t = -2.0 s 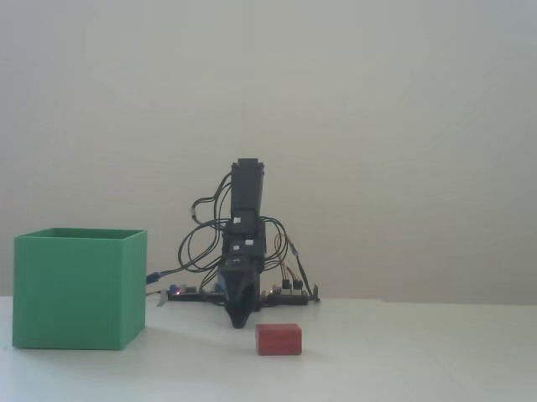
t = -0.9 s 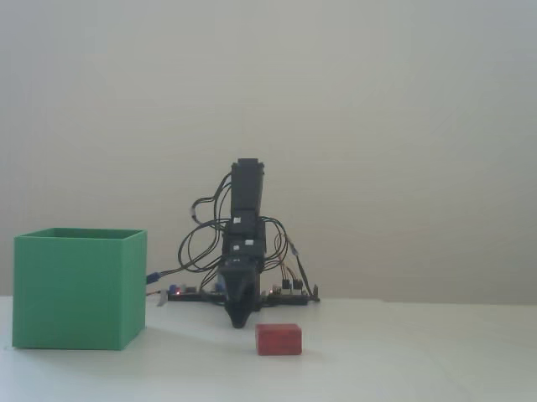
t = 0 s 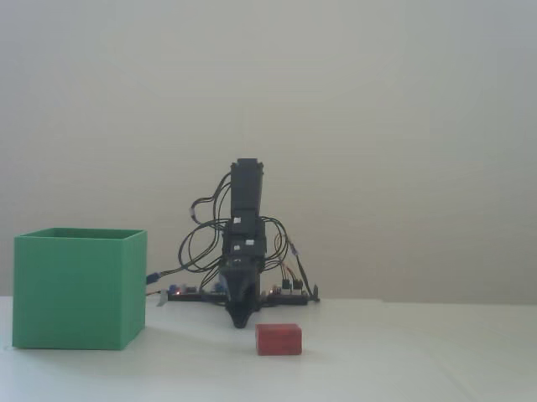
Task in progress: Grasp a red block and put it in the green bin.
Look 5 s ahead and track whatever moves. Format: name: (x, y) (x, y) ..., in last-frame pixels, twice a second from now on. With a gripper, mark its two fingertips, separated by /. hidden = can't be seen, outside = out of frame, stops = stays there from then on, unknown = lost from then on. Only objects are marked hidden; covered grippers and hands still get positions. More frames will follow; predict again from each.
red block: (279, 339) (279, 339) (279, 339) (279, 339) (279, 339) (279, 339) (279, 339) (279, 339) (279, 340) (263, 341) (263, 341)
black robot gripper: (239, 326)/(242, 326) (245, 323)/(248, 323) (284, 209)/(263, 240) (300, 253)/(281, 264) (292, 278)/(286, 277) (283, 289)/(284, 287) (288, 304)/(289, 300) (305, 322)/(302, 318) (310, 341)/(304, 337) (294, 346)/(291, 340) (296, 351)/(292, 342)

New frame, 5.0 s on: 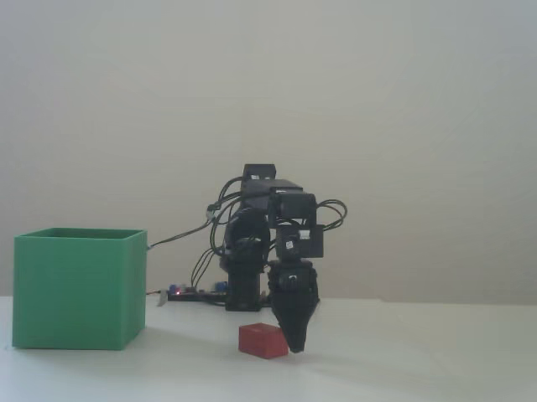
black robot gripper: (296, 351)/(292, 342) (263, 322)/(271, 317) (245, 318)/(272, 313) (246, 321)/(278, 316) (249, 325)/(282, 320) (250, 329)/(282, 324) (251, 329)/(282, 324) (252, 326)/(282, 321) (252, 326)/(284, 322) (251, 337)/(284, 333) (251, 348)/(284, 344)

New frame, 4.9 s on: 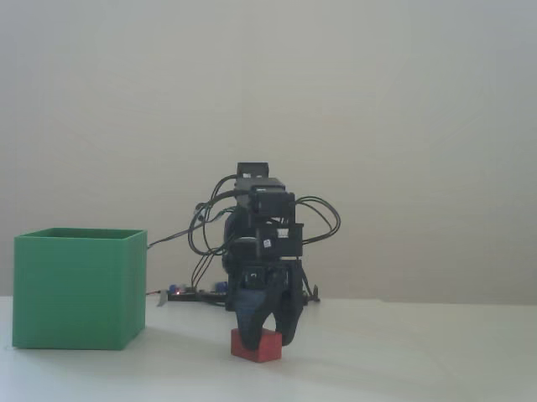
red block: (256, 345) (254, 345) (200, 251) (132, 197) (102, 208) (100, 207) hidden hidden hidden hidden hidden
black robot gripper: (251, 348)/(284, 344) (252, 348)/(280, 342) (196, 244)/(224, 251) (126, 185)/(155, 202) (92, 199)/(123, 214) (90, 198)/(121, 214) (95, 171)/(128, 194) (178, 125)/(198, 155) (222, 173)/(234, 194) (242, 283)/(246, 284) (239, 321)/(242, 321)

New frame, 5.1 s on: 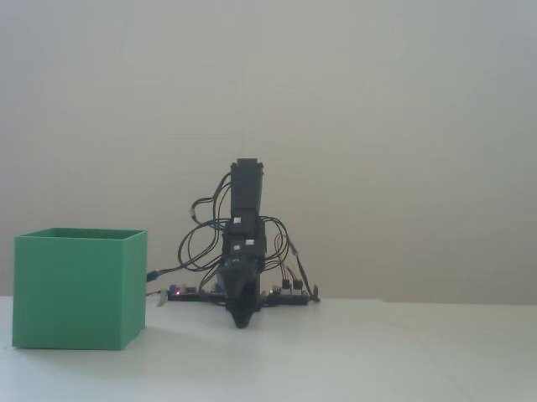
black robot gripper: (240, 326)/(243, 326) (234, 327)/(237, 327) (223, 326)/(227, 326) (241, 327)/(243, 327) stops

